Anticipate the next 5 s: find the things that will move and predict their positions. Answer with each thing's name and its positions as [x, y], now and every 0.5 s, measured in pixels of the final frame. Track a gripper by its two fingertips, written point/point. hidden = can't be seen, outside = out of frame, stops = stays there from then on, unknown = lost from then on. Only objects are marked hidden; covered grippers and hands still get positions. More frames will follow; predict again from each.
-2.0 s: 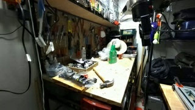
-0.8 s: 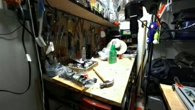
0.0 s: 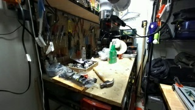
gripper: [108, 48]/[101, 48] [95, 51]/[86, 50] [91, 52]/[81, 52] [91, 52]/[81, 51] [87, 55]/[77, 54] [80, 61]/[69, 61] [76, 64]/[65, 64] [74, 66]/[63, 66] [72, 67]/[63, 67] [67, 67]/[64, 67] [65, 67]/[64, 67]

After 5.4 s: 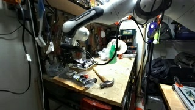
clear plastic tub with blue contents: [55, 70] [54, 68] [53, 66] [55, 62] [63, 59] [77, 57] [88, 57] [95, 57] [102, 57] [108, 59] [113, 62]
gripper: [64, 67]/[63, 67] [63, 66]/[62, 66] [62, 64]/[61, 64] [61, 60]/[61, 60] [69, 58]/[69, 58] [84, 56]/[83, 56] [94, 55]/[94, 55] [102, 57]/[102, 57] [109, 57]/[108, 57] [114, 59]/[114, 59] [118, 62]/[117, 62]

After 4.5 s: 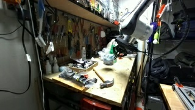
clear plastic tub with blue contents: [109, 59] [113, 63] stops
gripper: [115, 60]/[114, 59] [118, 63]/[118, 62] [119, 63]/[117, 62] [118, 61]/[112, 57] [117, 58]/[108, 53] [112, 53]/[103, 48] [110, 52]/[101, 49] [111, 53]/[102, 51] [114, 57]/[105, 55] [113, 58]/[104, 56] [110, 59]/[104, 58]

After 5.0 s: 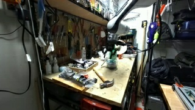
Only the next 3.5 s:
thin gray pen-like tool: [104, 62] [104, 62] [101, 60] [95, 55] [86, 55] [80, 59] [77, 63] [76, 65]
gripper: [110, 59]/[104, 58] [107, 59]/[106, 59] [105, 57]/[104, 56] [98, 50]/[98, 50] [90, 50]/[90, 50] [83, 55]/[83, 55] [79, 61]/[79, 61] [84, 64]/[81, 63]

